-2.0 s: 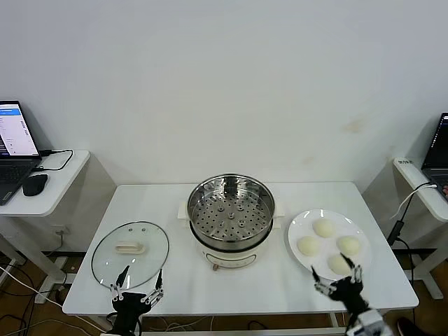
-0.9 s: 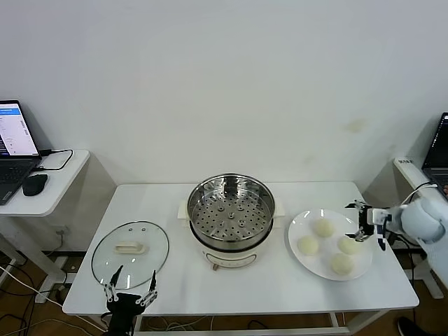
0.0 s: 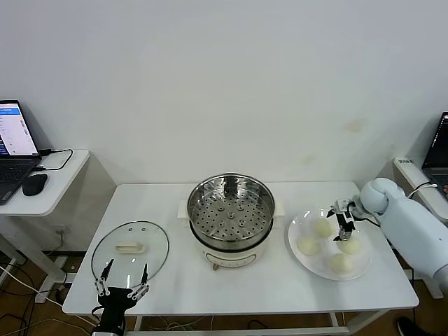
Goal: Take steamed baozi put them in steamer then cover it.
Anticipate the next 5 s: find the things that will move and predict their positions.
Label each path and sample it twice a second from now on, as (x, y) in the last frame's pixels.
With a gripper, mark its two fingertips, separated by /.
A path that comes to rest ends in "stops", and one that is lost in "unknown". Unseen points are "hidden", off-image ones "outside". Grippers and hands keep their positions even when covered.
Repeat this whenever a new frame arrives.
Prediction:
white baozi: (323, 228) (323, 228) (323, 228) (306, 194) (288, 161) (238, 180) (230, 196) stops
robot's left gripper: (113, 244)/(147, 249) (113, 245)/(146, 250) (114, 245)/(148, 250) (117, 240)/(151, 246) (113, 237)/(146, 243) (107, 238)/(141, 243) (104, 238)/(139, 243) (104, 238)/(139, 243) (103, 236)/(138, 241) (107, 229)/(142, 236) (108, 227)/(143, 235)
robot's right gripper: (328, 209)/(335, 232) (326, 211)/(332, 231) (326, 211)/(330, 225) (325, 178)/(328, 194) (278, 146)/(284, 162) (232, 169)/(245, 182) (225, 185)/(240, 192) (223, 183)/(240, 190) (224, 169)/(244, 184) (269, 159)/(282, 183) (318, 192)/(328, 219)

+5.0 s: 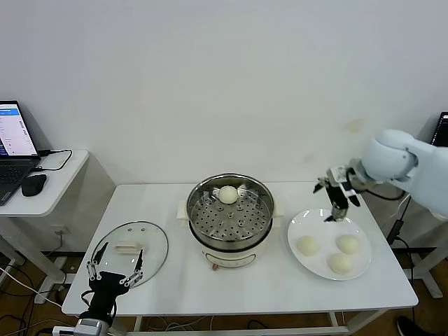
white baozi: (308, 246) (308, 246) (308, 245) (307, 244) (307, 243) (313, 238) (302, 227) (264, 208) (227, 188) (220, 199) (213, 210)
robot's left gripper: (108, 227)/(143, 235) (104, 227)/(139, 235) (102, 229)/(137, 236) (101, 229)/(136, 236) (102, 229)/(137, 236) (103, 228)/(138, 235) (105, 224)/(140, 231) (102, 221)/(138, 228) (97, 221)/(133, 227) stops
robot's right gripper: (318, 192)/(328, 219) (329, 217)/(340, 243) (316, 227)/(325, 252) (308, 230)/(315, 252) (306, 228)/(312, 246) (312, 227)/(318, 243) (318, 203)/(322, 220) (274, 164)/(276, 182) (224, 176)/(226, 194) (210, 191)/(210, 209) (211, 187)/(212, 212)

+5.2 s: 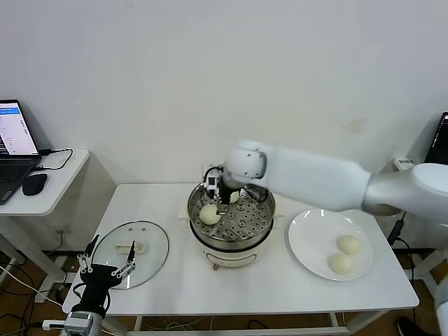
white baozi: (341, 264) (341, 264) (341, 264) (341, 264) (341, 264) (340, 262) (316, 236) (293, 210) (269, 185) (239, 210) (232, 226)
robot's left gripper: (99, 219)/(135, 225) (105, 217)/(140, 225) (108, 220)/(143, 228) (109, 224)/(144, 232) (108, 225)/(143, 232) (108, 225)/(143, 233) (109, 223)/(144, 231) (110, 219)/(145, 227) (104, 219)/(140, 226) (100, 220)/(136, 226) (99, 221)/(136, 227)
robot's right gripper: (220, 180)/(221, 206) (278, 180)/(284, 207) (331, 211)/(343, 238) (347, 236)/(360, 263) (343, 243)/(354, 269) (340, 246)/(347, 267) (340, 237)/(345, 255) (321, 183)/(325, 201) (261, 172)/(269, 190) (227, 202)/(241, 214) (226, 220)/(243, 229)

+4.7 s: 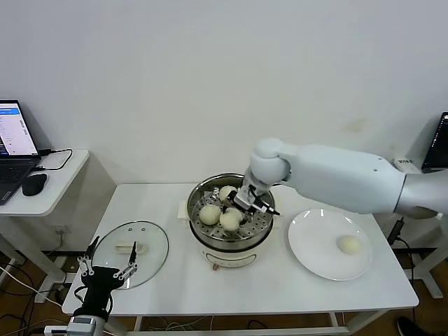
white baozi: (231, 220) (232, 230) stops
white baozi: (349, 244) (349, 244) (349, 244) (349, 244) (349, 244) (349, 244) (348, 244) (349, 242) (346, 219) (305, 180) (258, 189)
robot's left gripper: (99, 221)/(136, 227) (100, 220)/(137, 226) (99, 216)/(136, 223) (108, 214)/(143, 223) (111, 217)/(146, 226) (109, 218)/(145, 227) (108, 219)/(144, 228) (108, 220)/(144, 229) (111, 217)/(146, 226) (108, 219)/(143, 224) (106, 222)/(140, 222)
robot's right gripper: (225, 211)/(241, 221) (225, 219)/(246, 228) (235, 186)/(257, 204) (299, 176)/(311, 201) (343, 201)/(351, 227) (353, 215)/(360, 240) (347, 224)/(353, 247) (349, 228)/(354, 246) (347, 203)/(351, 221) (298, 163)/(301, 183) (256, 175)/(258, 195)

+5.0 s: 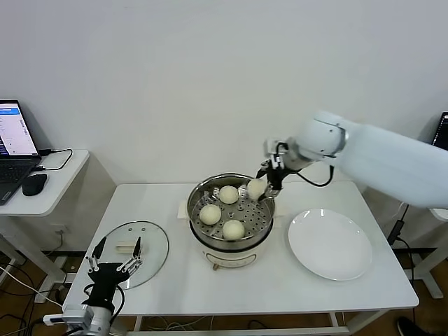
white baozi: (258, 189) (249, 206) (250, 209) stops
robot's left gripper: (106, 222)/(140, 222) (106, 224)/(140, 223) (105, 224)/(139, 224) (110, 223)/(143, 224) (113, 224)/(146, 225) (111, 230)/(145, 234) (111, 226)/(135, 241) (117, 223)/(127, 241) (118, 215)/(124, 233) (122, 209)/(128, 227) (125, 208)/(130, 223)
robot's right gripper: (256, 175)/(258, 195) (249, 190)/(252, 209) (251, 191)/(254, 212) (252, 179)/(253, 204) (259, 161)/(248, 186) (304, 171)/(279, 188) (364, 228)/(332, 235) (373, 248)/(341, 252) (375, 256)/(341, 259) (370, 259)/(337, 262) (361, 264)/(329, 267)

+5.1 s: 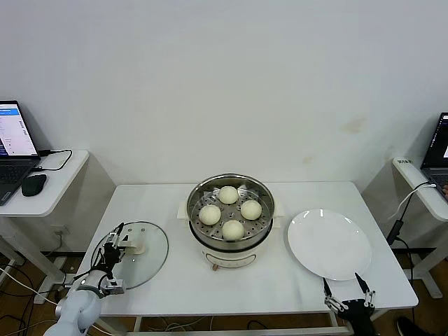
glass lid with cream handle: (130, 255) (126, 255) (119, 248) (124, 224) (153, 208) (193, 202) (222, 203) (229, 206) stops
robot's left gripper: (125, 209)/(130, 222) (125, 216)/(126, 219) (116, 207)/(117, 208) (108, 176)/(110, 178) (145, 165)/(147, 167) (191, 157)/(191, 160) (219, 157)/(219, 160) (227, 165)/(227, 167) (230, 166)/(230, 168) (230, 166)/(230, 168) (230, 162)/(232, 176)
robot's right gripper: (359, 264)/(327, 268) (352, 265)/(321, 269) (348, 265)/(317, 271) (343, 264)/(313, 272) (339, 261)/(309, 268) (337, 261)/(307, 269) (337, 262)/(307, 270) (337, 262)/(307, 270) (335, 263)/(306, 270) stops

